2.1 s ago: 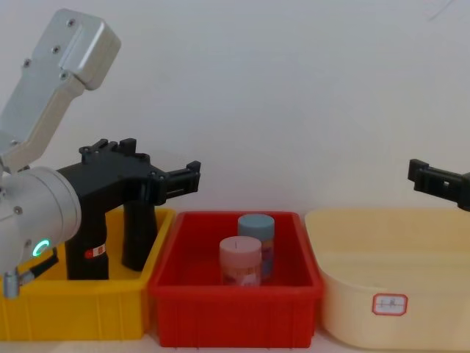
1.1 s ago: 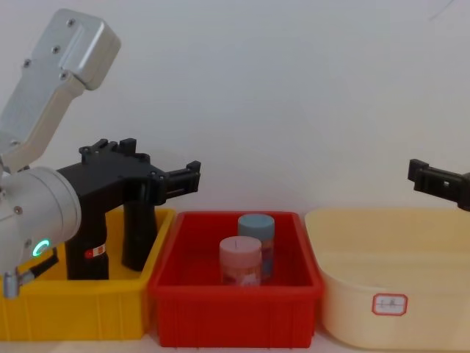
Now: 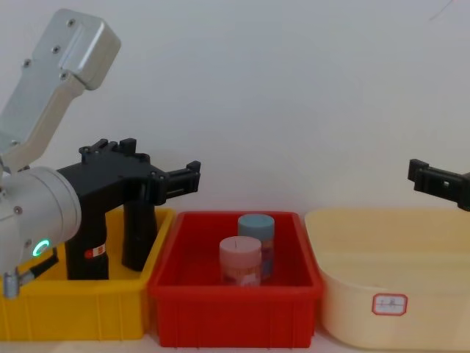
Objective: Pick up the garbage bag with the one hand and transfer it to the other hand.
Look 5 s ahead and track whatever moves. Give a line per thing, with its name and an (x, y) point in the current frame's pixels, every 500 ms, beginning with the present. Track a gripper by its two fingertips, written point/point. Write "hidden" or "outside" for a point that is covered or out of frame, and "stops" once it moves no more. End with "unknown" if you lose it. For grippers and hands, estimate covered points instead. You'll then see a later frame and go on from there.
robot's left gripper: (134, 145)/(195, 170) (134, 145)/(195, 170) (134, 145)/(194, 170) (115, 148)/(173, 175) (72, 157)/(129, 182) (30, 167)/(84, 191) (26, 180)/(76, 203) (41, 191)/(90, 212) (64, 193)/(111, 211) (76, 197)/(122, 211) (91, 201)/(117, 209)

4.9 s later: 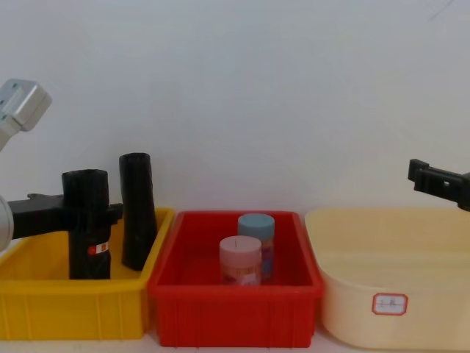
black garbage bag roll with label: (88, 236) (90, 235) (104, 182) (130, 101) (175, 76) (211, 72) (223, 70) (226, 69) stops
robot's left gripper: (88, 201)/(119, 210) (95, 201)/(116, 207) (110, 149)/(130, 154) (134, 68)/(154, 70) (179, 45)/(197, 43) (218, 39)/(237, 36) (230, 36)/(249, 33) (234, 36)/(252, 33) stops
robot's right gripper: (410, 166)/outside (410, 166)/outside (410, 166)/outside (410, 166)/outside (410, 166)/outside (411, 162)/outside (394, 143)/(453, 133) (358, 125)/(407, 115) (305, 114)/(348, 102) (273, 106)/(316, 97) (235, 98)/(278, 91)

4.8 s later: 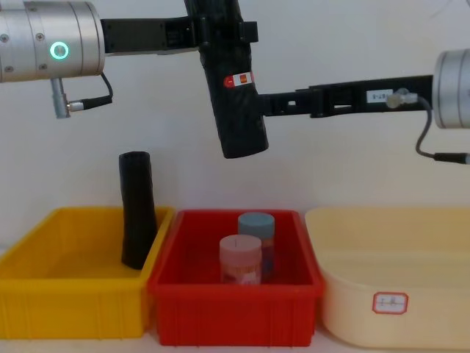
black garbage bag roll with label: (228, 69) (228, 69) (228, 69) (225, 69) (223, 69) (219, 69) (218, 68) (222, 63) (244, 58) (275, 60) (340, 87)
robot's left gripper: (235, 35)/(254, 32) (235, 35)/(254, 32) (235, 35)/(254, 32) (235, 35)/(254, 32) (235, 35)/(254, 32) (235, 35)/(254, 32) (235, 35)/(255, 32) (227, 37)/(265, 30) (225, 34)/(266, 24) (204, 23)/(244, 9) (156, 23)/(199, 11)
robot's right gripper: (250, 102)/(294, 94) (220, 97)/(263, 91) (205, 104)/(249, 99) (185, 107)/(229, 104) (169, 110)/(213, 107) (169, 112)/(203, 109) (171, 112)/(197, 110) (178, 104)/(202, 103) (199, 97)/(224, 96) (231, 102)/(257, 99) (298, 125)/(325, 120)

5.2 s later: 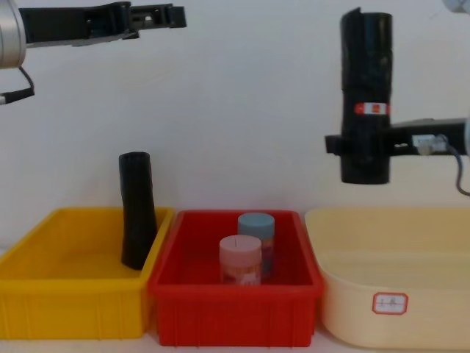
black garbage bag roll with label: (366, 98) (383, 229) (369, 266) stops
robot's left gripper: (136, 28)/(181, 19) (90, 45)/(141, 41) (69, 53)/(122, 51) (62, 55)/(116, 54) (56, 82)/(111, 81) (55, 115)/(109, 117) (62, 129)/(115, 132) (63, 133)/(116, 136) stops
robot's right gripper: (326, 141)/(353, 134) (352, 168)/(391, 157) (356, 177)/(408, 162) (327, 188)/(377, 167) (268, 201)/(316, 175) (247, 197)/(295, 174) (231, 218)/(279, 197) (210, 237)/(257, 213) (203, 247)/(248, 222) (212, 259)/(254, 232) (209, 263)/(250, 236)

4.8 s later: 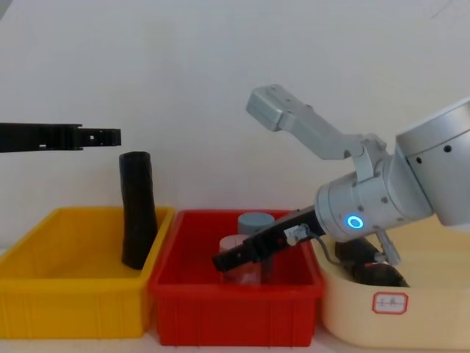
pink-lidded toothpick jar: (241, 271) (241, 271) (239, 271) (237, 270) (242, 244) (259, 177) (328, 130) (399, 169) (425, 210) (451, 251) (467, 275)
robot's left gripper: (64, 134)/(117, 137) (64, 134)/(117, 137) (64, 134)/(117, 137) (64, 134)/(117, 137) (64, 134)/(117, 137) (64, 134)/(117, 137) (64, 134)/(117, 137) (64, 134)/(117, 137) (64, 134)/(117, 137) (64, 134)/(117, 137) (83, 109)/(134, 111)
robot's right gripper: (212, 261)/(253, 235) (204, 263)/(245, 237) (203, 264)/(241, 240) (207, 261)/(234, 244) (213, 237)/(241, 222) (233, 156)/(263, 145) (299, 111)/(330, 98) (369, 153)/(400, 138) (386, 180)/(430, 160) (386, 184)/(433, 163) (366, 158)/(417, 139)

